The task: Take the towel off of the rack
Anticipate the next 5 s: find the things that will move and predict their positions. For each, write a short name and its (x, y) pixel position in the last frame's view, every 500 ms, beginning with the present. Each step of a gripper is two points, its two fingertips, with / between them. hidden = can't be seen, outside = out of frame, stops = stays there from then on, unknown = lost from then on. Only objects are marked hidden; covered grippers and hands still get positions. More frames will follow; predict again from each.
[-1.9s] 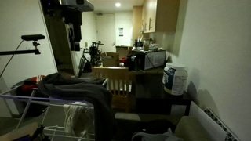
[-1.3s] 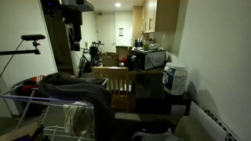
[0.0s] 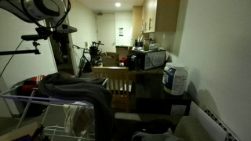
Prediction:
gripper: (66, 63)/(65, 63) (70, 68)/(68, 67) (72, 64)/(69, 62) (79, 67)/(74, 66) (84, 73)/(80, 72) (89, 80)/(86, 78) (88, 82)/(88, 82) (84, 86)/(85, 86) (83, 88)/(84, 87) (82, 89)/(83, 88) (82, 87)/(82, 87)

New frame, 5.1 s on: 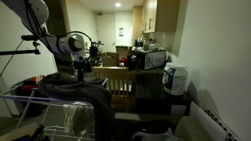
dark gray towel: (85, 97) (86, 96) (88, 93) (92, 91) (98, 90) (103, 91) (108, 93) (113, 94) (116, 96) (119, 98) (121, 99)
gripper: (82, 87)/(82, 86) (83, 83)/(83, 82) (88, 71)/(88, 71) (97, 66)/(97, 66) (107, 68)/(107, 68) (116, 67)/(116, 67) (125, 68)/(126, 67) (127, 67)/(128, 67) (130, 68)/(131, 68) (132, 71)/(132, 71) (132, 72)/(132, 72)

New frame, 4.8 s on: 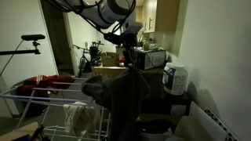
dark gray towel: (121, 99) (121, 100) (122, 101) (126, 104) (131, 106) (142, 115) (147, 120) (148, 122) (150, 123) (153, 131) (153, 132)
gripper: (132, 71)/(132, 71) (132, 72)/(132, 72) (133, 74)/(133, 74) (142, 77)/(142, 77) (157, 84)/(158, 84) (169, 90)/(170, 90) (174, 94)/(175, 94) (175, 95)/(175, 95) (174, 96)/(175, 95) (172, 94)/(175, 93) (171, 92)/(174, 91)

